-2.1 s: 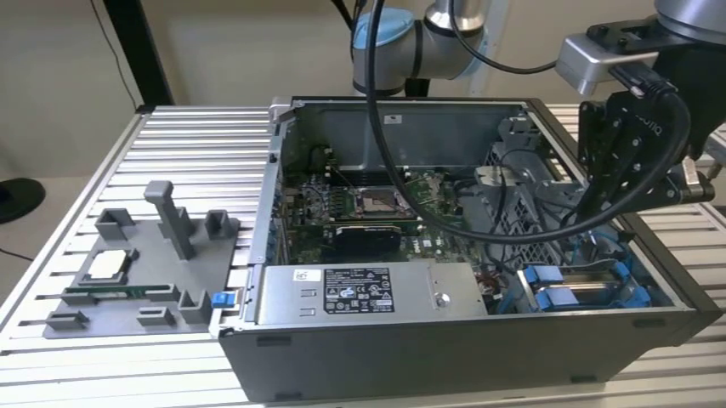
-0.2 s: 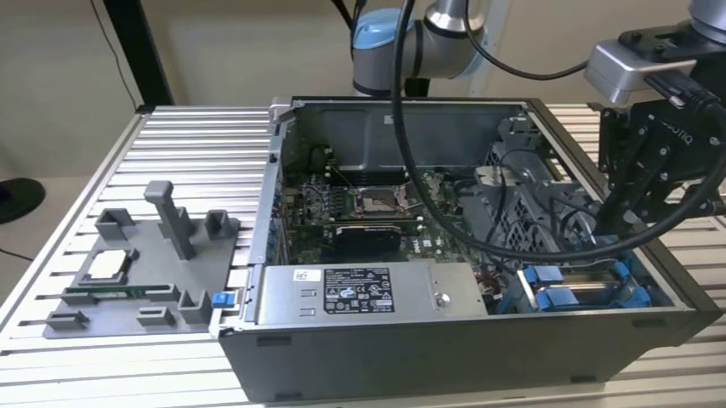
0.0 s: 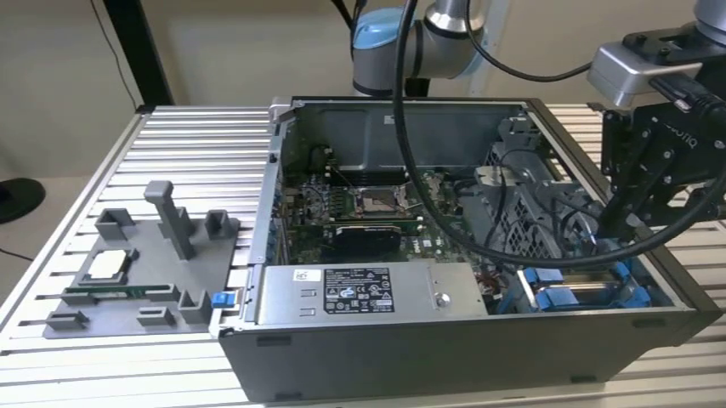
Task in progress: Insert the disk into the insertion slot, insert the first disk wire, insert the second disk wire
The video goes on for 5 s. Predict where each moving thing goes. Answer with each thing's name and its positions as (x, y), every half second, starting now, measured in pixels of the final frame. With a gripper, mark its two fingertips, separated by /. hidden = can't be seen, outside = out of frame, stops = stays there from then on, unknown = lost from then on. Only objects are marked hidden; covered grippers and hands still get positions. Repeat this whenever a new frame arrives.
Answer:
gripper: (613, 227)/(613, 227) (617, 232)/(617, 232) (619, 235)/(619, 235) (619, 235)/(619, 235) (619, 235)/(619, 235) (622, 236)/(622, 236) (626, 239)/(626, 239) (626, 242)/(626, 242) (622, 245)/(622, 245) stops

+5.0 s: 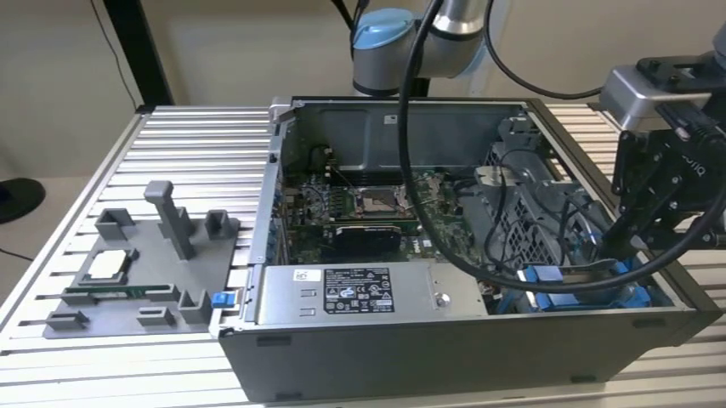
gripper: (618, 246)/(618, 246) (616, 250)/(616, 250) (610, 251)/(610, 251) (608, 251)/(608, 251) (608, 251)/(608, 251) (607, 250)/(607, 250) (608, 252)/(608, 252) (608, 255)/(608, 255) stops

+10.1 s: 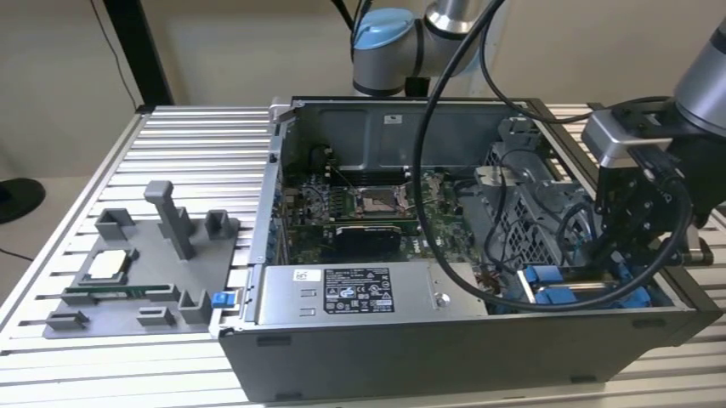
gripper: (601, 259)/(601, 259) (600, 259)/(600, 259) (599, 261)/(599, 261) (595, 265)/(595, 265) (594, 266)/(594, 266) (582, 229)/(621, 295) (582, 229)/(621, 295) (582, 229)/(621, 295) (585, 225)/(625, 291) (587, 222)/(628, 288) (597, 208)/(641, 275)

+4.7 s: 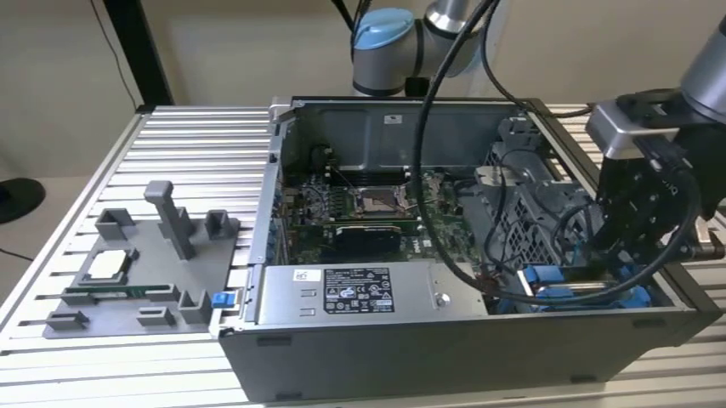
gripper: (589, 218)/(632, 285) (601, 202)/(647, 269) (612, 186)/(662, 254) (616, 181)/(667, 248) (616, 181)/(667, 248) (618, 177)/(671, 244) (620, 178)/(672, 245) (627, 181)/(679, 246) (629, 184)/(681, 249) (629, 187)/(680, 251) (622, 188)/(672, 253)

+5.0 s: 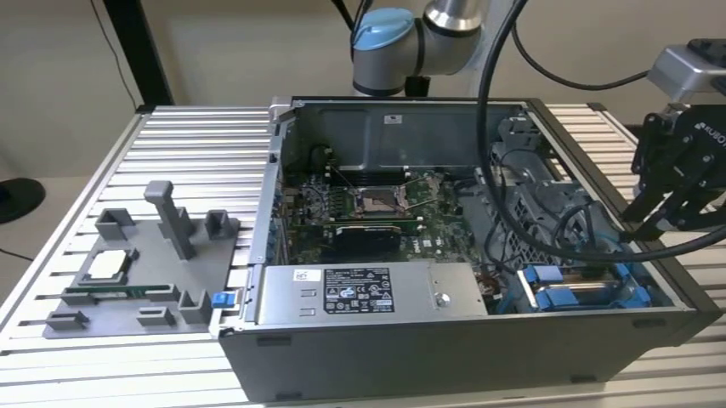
gripper: (622, 188)/(672, 253) (619, 191)/(667, 256) (616, 195)/(664, 259) (620, 206)/(654, 252) (629, 233)/(629, 233) (629, 233)/(629, 233) (629, 233)/(629, 233) (629, 233)/(629, 233) (630, 232)/(630, 232) (636, 224)/(636, 224) (642, 217)/(642, 217)

